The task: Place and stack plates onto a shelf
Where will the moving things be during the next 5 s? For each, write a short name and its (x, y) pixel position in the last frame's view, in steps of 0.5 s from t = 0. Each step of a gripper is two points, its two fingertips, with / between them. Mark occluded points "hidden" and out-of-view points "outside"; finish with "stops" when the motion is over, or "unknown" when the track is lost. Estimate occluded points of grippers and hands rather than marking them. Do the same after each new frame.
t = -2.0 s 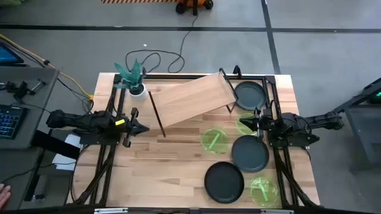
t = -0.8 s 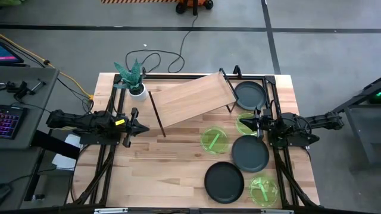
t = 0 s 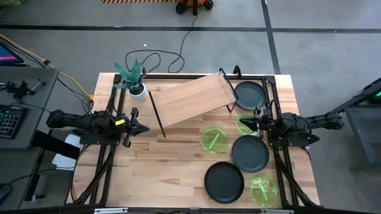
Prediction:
robot's right gripper: (240, 120)/(240, 120) (240, 120)/(240, 120) (240, 120)/(240, 120) (240, 120)/(240, 120) (240, 120)/(240, 120) (240, 120)/(240, 120) (240, 120)/(240, 120) (240, 120)/(240, 120) (242, 113)/(242, 113) (249, 96)/(249, 96) (259, 82)/(259, 82)

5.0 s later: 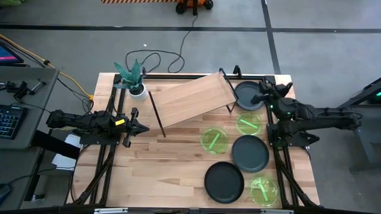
robot's right gripper: (259, 82)/(259, 82) (257, 97)/(257, 97) (260, 105)/(262, 106) (258, 107)/(263, 109) (258, 104)/(261, 106) (261, 101)/(261, 101) (259, 103)/(260, 103) (260, 102)/(263, 105) (259, 101)/(263, 103) (263, 102)/(267, 104) (259, 104)/(263, 106)

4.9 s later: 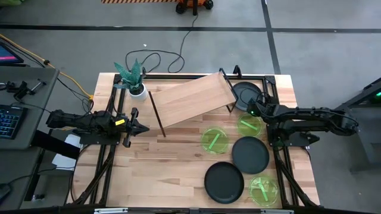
dark grey plate: (247, 97) (247, 97) (247, 97) (248, 93) (244, 75) (230, 72) (213, 86) (213, 90) (211, 92) stops
robot's right gripper: (259, 103)/(262, 105) (258, 104)/(261, 106) (261, 103)/(261, 103) (264, 96)/(264, 96) (277, 75)/(277, 75) (241, 72)/(241, 72) (230, 79)/(230, 79) (230, 80)/(230, 80) (229, 81)/(232, 81) (212, 87)/(215, 85) (187, 102)/(188, 102)

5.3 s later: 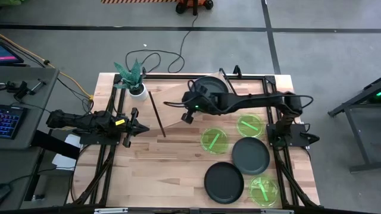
translucent green plate: (214, 141) (214, 141) (214, 141) (214, 141) (214, 141) (214, 141) (214, 141) (214, 141) (214, 141) (209, 143) (205, 144)
robot's right gripper: (184, 101)/(184, 101) (188, 99)/(188, 99) (190, 98)/(190, 98) (196, 110)/(196, 110) (229, 128)/(229, 128) (229, 137)/(229, 137) (226, 136)/(228, 135) (224, 135)/(229, 134) (223, 137)/(226, 136) (219, 135)/(219, 135) (217, 132)/(217, 132)

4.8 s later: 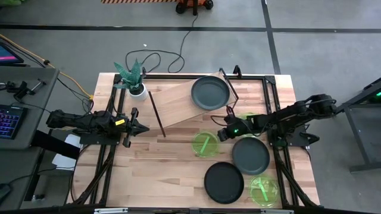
translucent green plate: (205, 144) (205, 144) (205, 144) (204, 145) (204, 147) (200, 157) (192, 134) (184, 111) (177, 108) (176, 114) (177, 117)
robot's right gripper: (218, 135)/(218, 135) (215, 131)/(217, 131) (214, 137)/(218, 135) (214, 142)/(216, 141) (216, 143)/(217, 143) (209, 146)/(209, 146) (194, 141)/(194, 141) (187, 111)/(187, 111) (185, 90)/(185, 90) (180, 91)/(180, 91) (180, 118)/(180, 118)

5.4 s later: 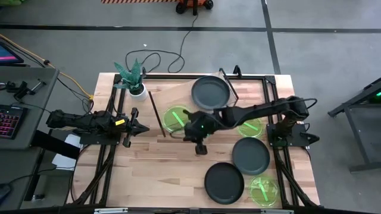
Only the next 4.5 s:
translucent green plate: (178, 119) (178, 119) (177, 118) (176, 111) stops
robot's right gripper: (184, 140)/(184, 140) (184, 139)/(184, 139) (183, 133)/(183, 133) (181, 124)/(181, 124) (181, 123)/(181, 123) (184, 122)/(184, 122) (194, 120)/(194, 120) (214, 110)/(214, 110) (216, 116)/(216, 116) (224, 146)/(224, 146)

